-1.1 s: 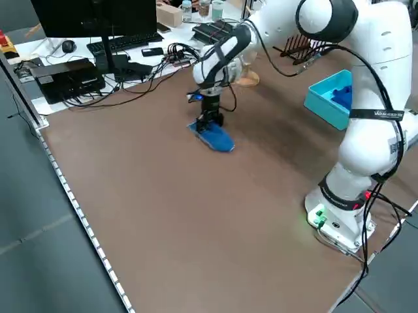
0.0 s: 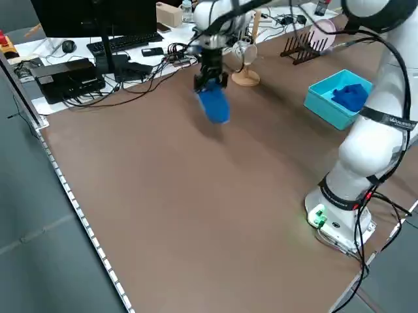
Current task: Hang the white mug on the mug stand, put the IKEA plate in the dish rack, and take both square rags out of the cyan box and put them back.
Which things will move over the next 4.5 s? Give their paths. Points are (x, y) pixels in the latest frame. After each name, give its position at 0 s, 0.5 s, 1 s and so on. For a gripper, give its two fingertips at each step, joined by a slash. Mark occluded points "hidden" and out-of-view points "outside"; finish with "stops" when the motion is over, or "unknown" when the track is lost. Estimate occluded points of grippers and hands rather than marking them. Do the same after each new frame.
blue square rag: (213, 102) (263, 84) (312, 67) (338, 79) (341, 90) (338, 99) stops
black robot gripper: (208, 89)/(214, 87) (257, 72)/(263, 71) (307, 55)/(312, 55) (331, 68)/(335, 67) (335, 79)/(342, 76) (327, 80)/(339, 76) (298, 49)/(313, 46) outside outside outside

